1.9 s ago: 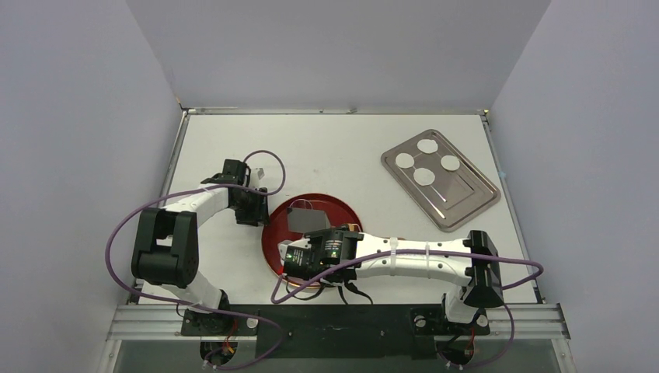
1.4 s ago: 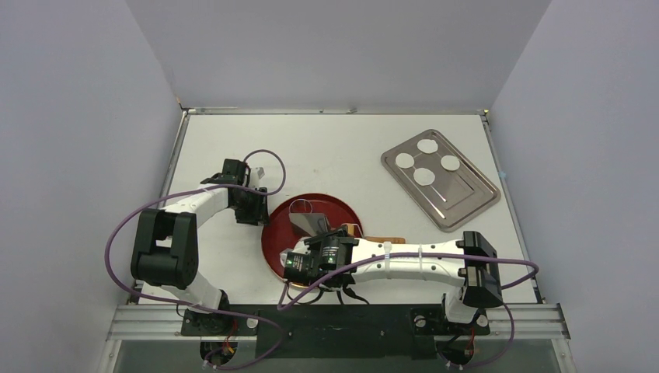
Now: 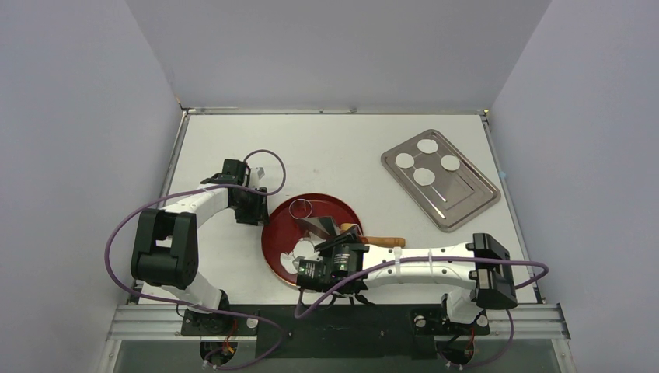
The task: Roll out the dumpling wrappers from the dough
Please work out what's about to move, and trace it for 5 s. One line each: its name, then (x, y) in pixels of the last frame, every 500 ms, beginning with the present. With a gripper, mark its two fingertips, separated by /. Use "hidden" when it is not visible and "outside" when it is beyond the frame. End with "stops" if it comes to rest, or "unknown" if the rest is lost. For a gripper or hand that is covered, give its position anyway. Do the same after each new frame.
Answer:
metal spatula with wooden handle: (327, 230) (330, 228) (331, 225) (329, 220) (334, 223) (336, 227) (336, 217) (331, 201) (326, 196) (325, 196) (326, 204)
left gripper: (267, 223)/(261, 225) (267, 223)/(261, 225) (267, 222)/(261, 224) (267, 221)/(261, 223) (267, 220)/(261, 222) (270, 193)/(265, 196) (289, 181)/(285, 195) (320, 188)/(317, 223) (345, 185)/(339, 219) (348, 199)/(344, 213) (342, 209)/(340, 221)
right gripper: (345, 238)/(352, 230) (347, 236)/(354, 228) (348, 235)/(355, 227) (345, 231)/(351, 224) (348, 240)/(354, 232) (351, 243)/(357, 235) (351, 233)/(357, 225) (349, 226)/(354, 218) (345, 222)/(349, 214) (343, 220)/(348, 211) (351, 203)/(359, 193)

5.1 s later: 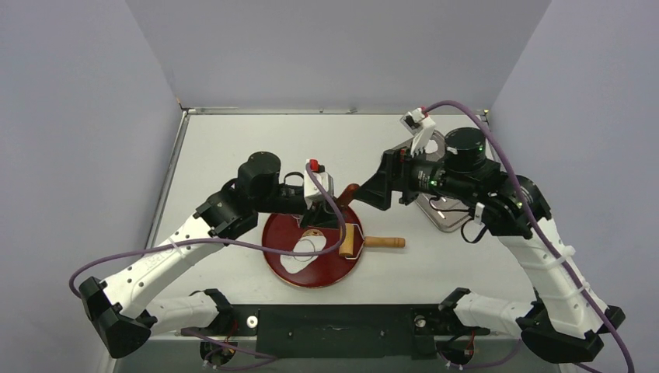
left gripper: (340, 211)/(339, 224) (343, 211)/(340, 221) (342, 212)/(339, 223) (342, 211)/(339, 222) (336, 192)/(334, 210) (305, 194)/(300, 200) (278, 210)/(272, 213) (277, 218)/(271, 221) (281, 225)/(273, 226) (275, 222)/(268, 224) (279, 217)/(271, 220)
right gripper: (353, 197)/(362, 186) (349, 208)/(358, 186) (333, 203)/(332, 186) (330, 196)/(334, 186) (333, 196)/(340, 188) stops

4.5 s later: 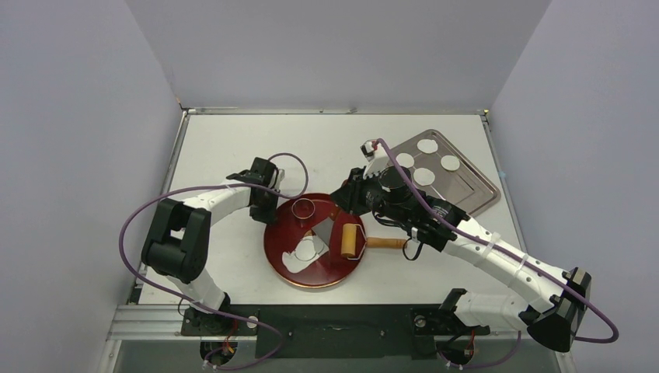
metal spatula with wooden handle: (333, 214) (338, 212) (339, 208) (338, 206) (339, 208) (339, 209) (339, 209) (342, 208) (344, 205) (343, 202) (344, 196)
round red plate: (314, 240) (319, 233) (322, 230) stops
flattened white dough: (305, 253) (311, 247) (314, 244) stops
wooden dough roller: (371, 241) (375, 232) (377, 227) (377, 227) (377, 227) (377, 227) (377, 227) (377, 226) stops
right gripper: (331, 196)/(339, 192) (335, 195)/(343, 192) (336, 192)/(345, 189) (336, 191)/(344, 187) (336, 192)/(345, 189) (336, 194)/(344, 191) (337, 194)/(345, 191) (341, 193)/(349, 190) (343, 188)/(352, 186) (340, 184)/(349, 183) (340, 179)/(349, 179)

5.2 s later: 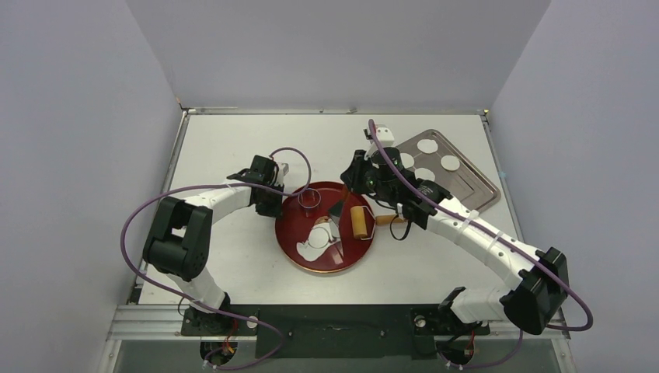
metal spatula with wooden handle: (345, 194) (351, 184) (353, 176) (347, 178) (343, 184) (345, 184) (347, 185) (353, 180) (352, 194) (350, 199) (348, 198)
right gripper: (341, 177)/(350, 177) (347, 167)/(357, 169) (351, 159)/(359, 163) (346, 162)/(355, 167) (342, 167)/(351, 172) (344, 169)/(352, 173) (347, 169)/(355, 173) (352, 165)/(360, 169) (350, 178)/(359, 179) (347, 181)/(357, 182) (345, 180)/(355, 181)

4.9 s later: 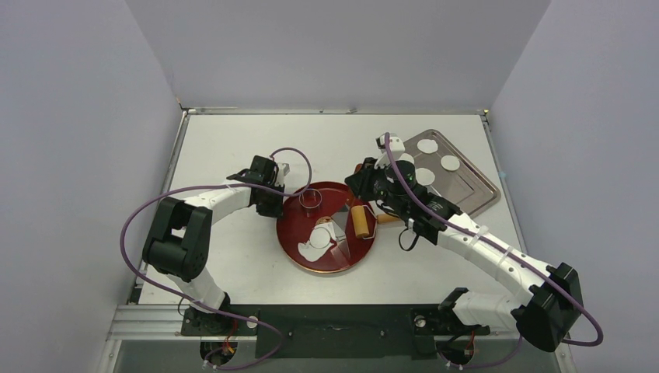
metal spatula with wooden handle: (348, 199) (347, 195) (348, 194) (351, 190) (351, 187) (348, 183) (345, 176) (349, 171) (347, 183) (344, 191) (344, 189)
right gripper: (345, 180)/(355, 181) (344, 178)/(354, 180) (344, 177)/(354, 179) (348, 174)/(358, 177) (349, 171)/(360, 174) (346, 165)/(356, 168) (343, 158)/(353, 161) (347, 153)/(357, 157) (345, 165)/(355, 169) stops

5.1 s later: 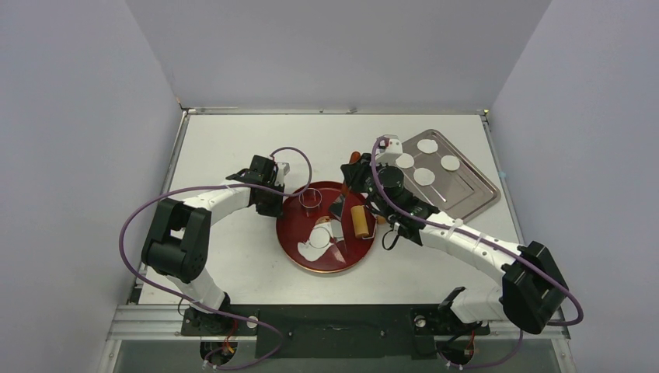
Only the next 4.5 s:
metal spatula with wooden handle: (344, 188) (342, 182) (341, 175) (341, 174) (347, 185) (347, 195) (344, 199) (341, 203) stops
left gripper: (283, 214)/(276, 217) (283, 214)/(276, 217) (283, 214)/(276, 217) (283, 214)/(276, 217) (284, 215)/(277, 217) (290, 214)/(283, 218) (310, 205)/(304, 221) (329, 196)/(325, 224) (341, 194)/(337, 222) (347, 198)/(343, 215)
right gripper: (342, 168)/(352, 171) (339, 164)/(349, 167) (338, 156)/(349, 159) (338, 156)/(348, 159) (343, 167)/(354, 170) (340, 177)/(352, 179) (336, 180)/(348, 183) (331, 184)/(344, 188) (328, 182)/(343, 192) (327, 176)/(344, 197)

